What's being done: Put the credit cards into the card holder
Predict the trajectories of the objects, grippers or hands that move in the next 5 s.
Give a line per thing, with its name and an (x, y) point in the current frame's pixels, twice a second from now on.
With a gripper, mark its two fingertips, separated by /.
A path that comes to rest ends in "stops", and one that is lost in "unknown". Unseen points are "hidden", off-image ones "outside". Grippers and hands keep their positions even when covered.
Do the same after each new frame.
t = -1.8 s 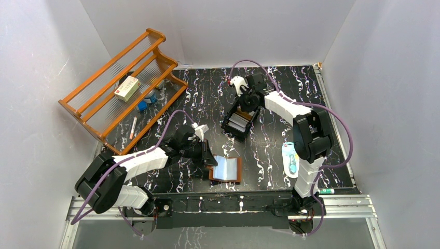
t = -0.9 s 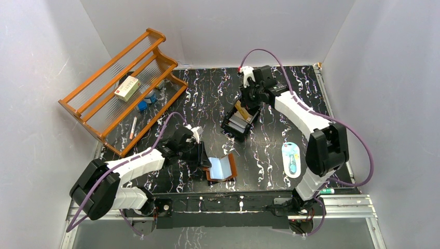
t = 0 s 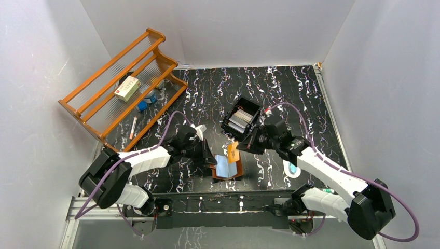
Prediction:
orange credit card: (233, 152) (236, 160) (237, 165) (237, 166) (235, 167) (234, 168) (233, 169) stops
robot's right gripper: (238, 147)/(238, 147) (240, 156)/(240, 156) (242, 160)/(242, 160) (241, 161)/(241, 161) (239, 163)/(239, 163) (238, 163)/(238, 163) stops

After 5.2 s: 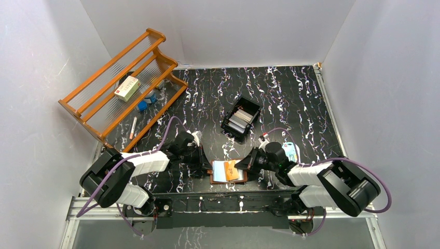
robot's right gripper: (236, 165)/(236, 165) (230, 165)/(232, 166) (227, 165)/(233, 167) (225, 164)/(232, 167) (223, 164)/(231, 167) (224, 164)/(230, 167) (227, 162)/(233, 165) (225, 166)/(232, 169) (226, 168)/(227, 168) (229, 168)/(230, 168) (224, 168)/(225, 168)

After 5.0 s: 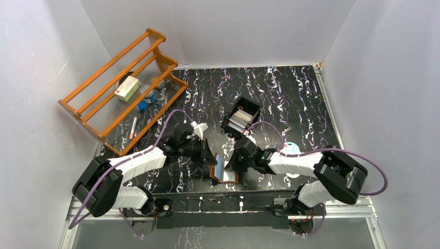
robot's right gripper: (226, 168)/(227, 168) (226, 167)/(229, 168) (237, 139)/(244, 141) (238, 109)/(250, 107) (238, 111)/(249, 106) (238, 112)/(245, 108) (239, 111)/(242, 110) (242, 111)/(243, 110) (238, 114)/(247, 110) (240, 111)/(243, 110) (239, 111)/(241, 110)

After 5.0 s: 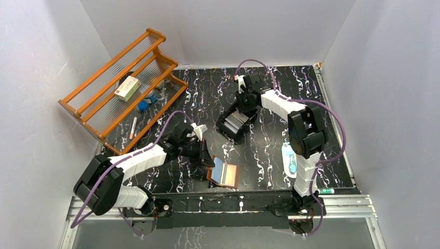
orange credit card: (230, 175) (230, 175) (228, 175) (232, 169) (237, 164) (238, 166) hidden hidden (235, 169) stops
black credit card: hidden (243, 110) (244, 108) (242, 112) (238, 133) (233, 162) (233, 166) stops
brown leather card holder: (223, 173) (223, 173) (221, 173) (225, 168) (230, 162) (228, 166) (226, 167) stops
robot's left gripper: (214, 165)/(214, 165) (214, 165)/(214, 165) (213, 165)/(213, 165) (212, 164)/(212, 164) (222, 154)/(222, 154) (214, 164)/(217, 163) (212, 164)/(213, 164) (211, 166)/(212, 166) stops
robot's right gripper: (239, 112)/(242, 110) (242, 108)/(242, 108) (245, 105)/(245, 105) (243, 100)/(243, 100) (241, 128)/(241, 128) (236, 158)/(236, 158) (237, 160)/(237, 160) (237, 161)/(237, 161) (236, 160)/(236, 160) (236, 161)/(236, 161) (236, 163)/(236, 163)

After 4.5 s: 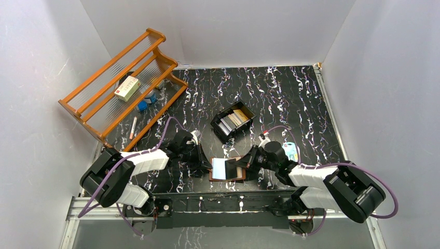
black credit card: (231, 169) (231, 169) (230, 169) (230, 169) (232, 169) (232, 170) (230, 171) (228, 171) (226, 171) (225, 171) (223, 172)
robot's right gripper: (236, 163)/(236, 163) (235, 163)/(235, 163) (234, 163)/(234, 163) (235, 162)/(235, 162) (239, 162)/(239, 162) (237, 164)/(237, 164) (235, 165)/(235, 165) (231, 162)/(236, 165) (225, 165)/(231, 167) (224, 165)/(230, 167) (225, 166)/(227, 168)

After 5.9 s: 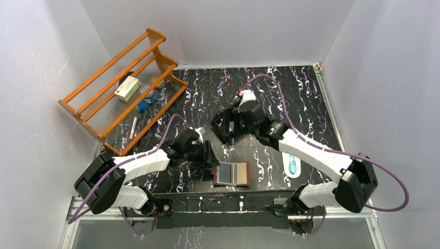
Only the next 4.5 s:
robot's left gripper: (213, 166)/(219, 164) (207, 146)/(214, 143) (206, 134)/(209, 130) (210, 133)/(215, 128) (214, 130)/(218, 124) (215, 128)/(218, 125) (214, 128)/(217, 125) (212, 131)/(214, 128) (216, 130)/(220, 125) (224, 125)/(229, 120)
robot's right gripper: (221, 127)/(239, 124) (227, 120)/(243, 112) (226, 124)/(241, 114) (224, 124)/(239, 114) (224, 124)/(238, 113) (225, 124)/(239, 113) (229, 120)/(242, 110) (241, 112)/(251, 106) stops

